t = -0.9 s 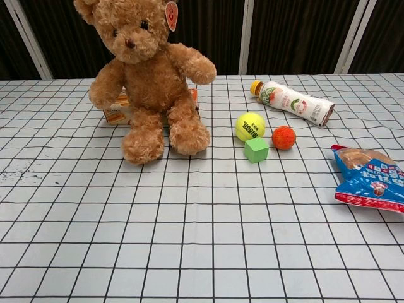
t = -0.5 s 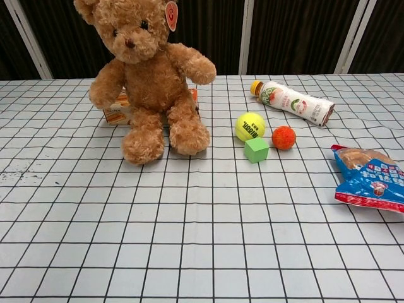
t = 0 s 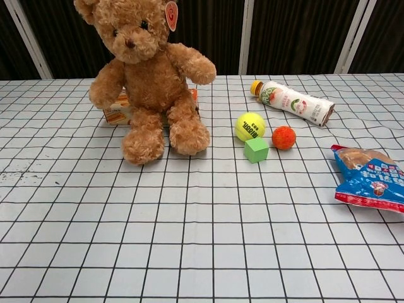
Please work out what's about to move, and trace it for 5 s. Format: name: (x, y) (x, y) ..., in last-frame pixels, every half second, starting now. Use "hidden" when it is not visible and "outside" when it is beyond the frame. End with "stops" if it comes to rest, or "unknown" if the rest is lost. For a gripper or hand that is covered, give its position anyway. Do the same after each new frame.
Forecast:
robot's left hand: outside outside (27, 58) (80, 76) (106, 84) (112, 75) (107, 77) (122, 86) (112, 77) stops

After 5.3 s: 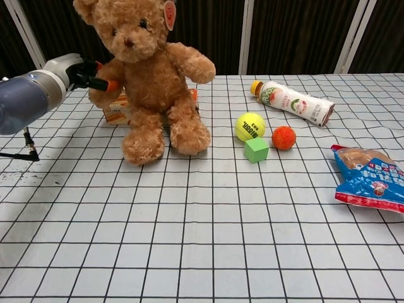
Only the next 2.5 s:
robot's left hand: (114, 79) (118, 80) (123, 73) (118, 74) (11, 77) outside

